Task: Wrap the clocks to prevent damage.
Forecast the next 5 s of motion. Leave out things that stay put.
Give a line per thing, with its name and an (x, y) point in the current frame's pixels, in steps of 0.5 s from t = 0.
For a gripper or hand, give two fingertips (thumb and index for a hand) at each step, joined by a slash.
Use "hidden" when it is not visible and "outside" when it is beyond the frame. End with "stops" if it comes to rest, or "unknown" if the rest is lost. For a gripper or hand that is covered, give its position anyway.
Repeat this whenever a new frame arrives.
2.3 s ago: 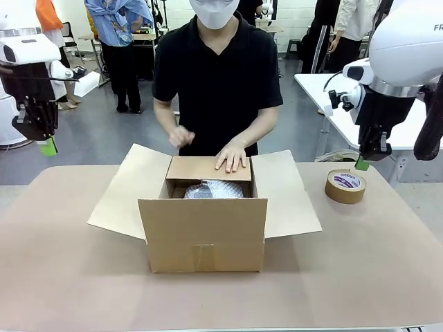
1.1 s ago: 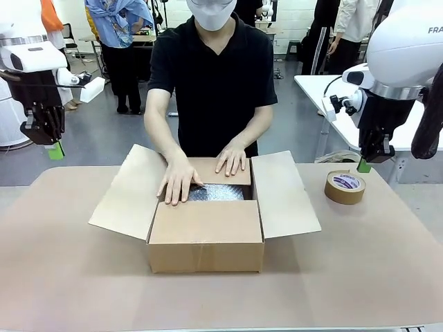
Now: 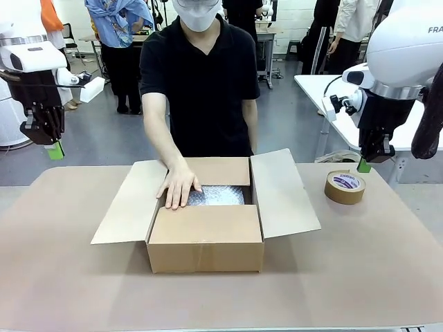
brown cardboard box: (206, 211) (206, 211) (206, 211) (206, 211) (206, 211) (206, 211) (206, 211) (206, 210) (204, 209) (196, 210) (190, 212)
robot's right gripper: (364, 170)/(364, 171) (364, 170)/(364, 171) (364, 170)/(364, 171) (346, 160)/(346, 160) (329, 176)/(329, 176) (330, 179)/(330, 180) (319, 193)/(319, 193) (299, 197)/(299, 197) (284, 188)/(284, 188) (265, 182)/(265, 182) (252, 191)/(252, 191)

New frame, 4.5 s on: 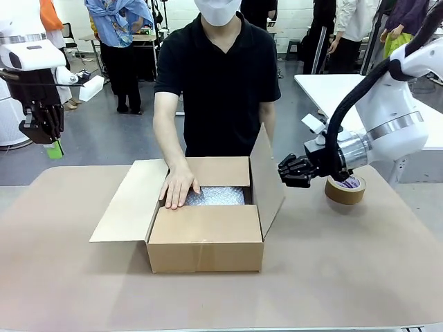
hand on the left: (199, 193)/(181, 206) (199, 193)/(181, 206) (199, 194)/(181, 206) (199, 194)/(181, 207) (199, 192)/(181, 205) (196, 141)/(190, 151) outside outside outside outside outside
robot's left gripper: (56, 157)/(57, 157) (56, 157)/(56, 157) (56, 157)/(56, 157) (56, 157)/(56, 157) (56, 157)/(56, 157) (56, 157)/(56, 157) (56, 157)/(56, 157) (60, 160)/(61, 160) (76, 159)/(76, 159) (79, 168)/(79, 168) (80, 167)/(81, 167)
robot's right gripper: (265, 182)/(265, 182) (252, 191)/(252, 191) (250, 192)/(250, 192) (244, 192)/(244, 192) stops

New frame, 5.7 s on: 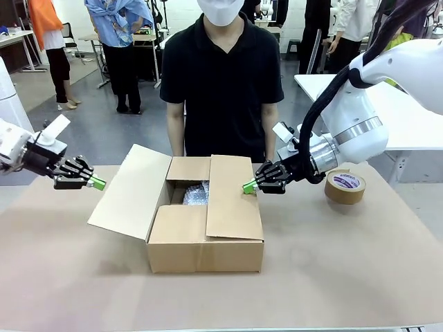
brown cardboard box: (188, 210) (190, 209) (196, 209) (202, 211) (206, 213) stops
roll of brown packing tape: (345, 187) (345, 187) (345, 187) (345, 187) (345, 187) (345, 187) (345, 187) (345, 187) (345, 187) hidden (233, 117)
hand on the left: outside outside outside outside outside outside outside outside outside (207, 148)/(204, 159) (222, 113)/(226, 133)
hand on the right: outside outside outside outside outside outside (284, 159)/(291, 167) (326, 160)/(336, 164) (327, 174)/(337, 175) (296, 135)/(303, 146) (238, 103)/(239, 119)
robot's left gripper: (104, 188)/(104, 187) (123, 190)/(123, 190) (142, 188)/(143, 188) (161, 194)/(161, 194) (164, 189)/(164, 189) (170, 192)/(170, 192) stops

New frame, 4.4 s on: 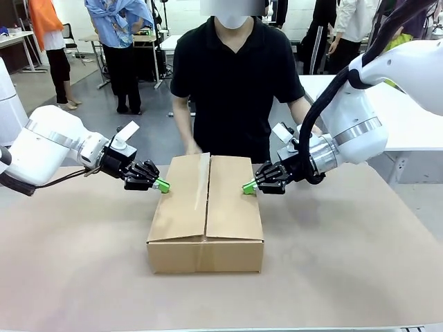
roll of brown packing tape: hidden (237, 116) (219, 122) (211, 131) (209, 146) (205, 159) (204, 168) (205, 173) (204, 174) (204, 175) (203, 170)
hand on the left: (202, 156)/(197, 165) (226, 116)/(230, 135) (209, 103)/(210, 124) (209, 111)/(208, 120) (205, 131)/(205, 141) (197, 186)/(199, 200) (202, 223)/(204, 236) (201, 243)/(202, 257) (204, 247)/(205, 261) (213, 241)/(210, 253) (222, 236)/(210, 257)
hand on the right: (309, 143)/(318, 152) (242, 101)/(243, 120) (222, 109)/(221, 116) (215, 113)/(216, 123) (211, 122)/(216, 138) (205, 140)/(210, 152) (204, 154)/(196, 160) (205, 166)/(191, 164) (204, 170)/(190, 167) (204, 167)/(194, 167) (204, 153)/(207, 162)

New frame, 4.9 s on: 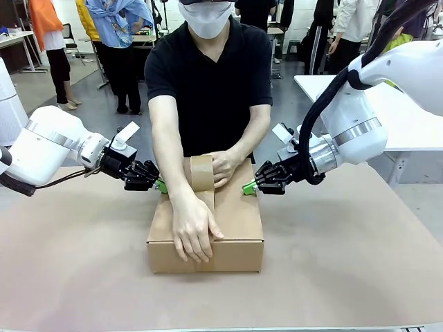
roll of brown packing tape: (202, 173) (206, 161) (207, 153) (208, 142) (210, 143) (211, 151) (211, 155) (211, 158) hidden (354, 175) (354, 175)
hand on the left: (222, 237)/(210, 257) (222, 235)/(210, 257) (223, 235)/(210, 257) (224, 232)/(210, 257) (225, 231)/(210, 257) (225, 232)/(210, 257) (224, 203)/(216, 223) (224, 165)/(222, 180) (220, 160)/(222, 167) (217, 159)/(221, 163) (188, 165)/(186, 172)
hand on the right: (205, 156)/(206, 165) (201, 144)/(209, 151) (205, 137)/(200, 149) (207, 127)/(198, 133) (212, 134)/(200, 133) (214, 145)/(200, 143) (214, 148)/(203, 149) (213, 150)/(207, 154) (272, 150)/(277, 157) (333, 164)/(347, 163) (282, 167)/(289, 172)

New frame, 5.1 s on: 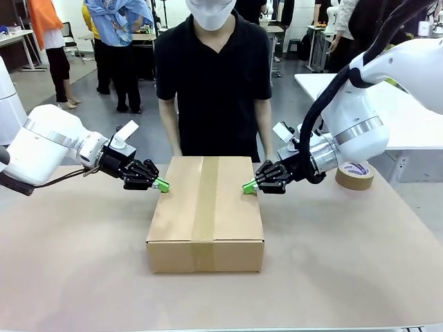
brown cardboard box: (206, 215) (206, 215) (206, 215) (206, 215) (206, 215) (206, 215) (206, 215) (227, 197) (264, 167) (300, 138) (333, 122)
hand on the left: (181, 167)/(178, 174) outside outside outside outside outside (179, 142)/(174, 145) (194, 134)/(190, 141) (218, 121)/(217, 133) (242, 107)/(244, 125) (289, 102)/(292, 116)
hand on the right: (267, 167)/(271, 174) outside outside outside outside outside (252, 136)/(255, 141) (261, 127)/(264, 134) (275, 113)/(279, 122) (290, 98)/(293, 109) (307, 90)/(311, 100)
robot's left gripper: (169, 190)/(169, 190) (169, 190)/(169, 190) (169, 190)/(169, 190) (139, 160)/(139, 160) (93, 139)/(94, 139) (78, 124)/(78, 124) (78, 125)/(78, 125) (78, 125)/(78, 124) (78, 124)/(78, 124) (67, 126)/(79, 111) (67, 120)/(74, 104)
robot's right gripper: (244, 191)/(244, 191) (244, 191)/(244, 191) (244, 190)/(244, 190) (260, 159)/(260, 159) (309, 126)/(309, 126) (330, 131)/(330, 131) (329, 130)/(329, 130) (329, 130)/(329, 130) (329, 130)/(329, 130) (335, 117)/(337, 133) (338, 119)/(339, 131)

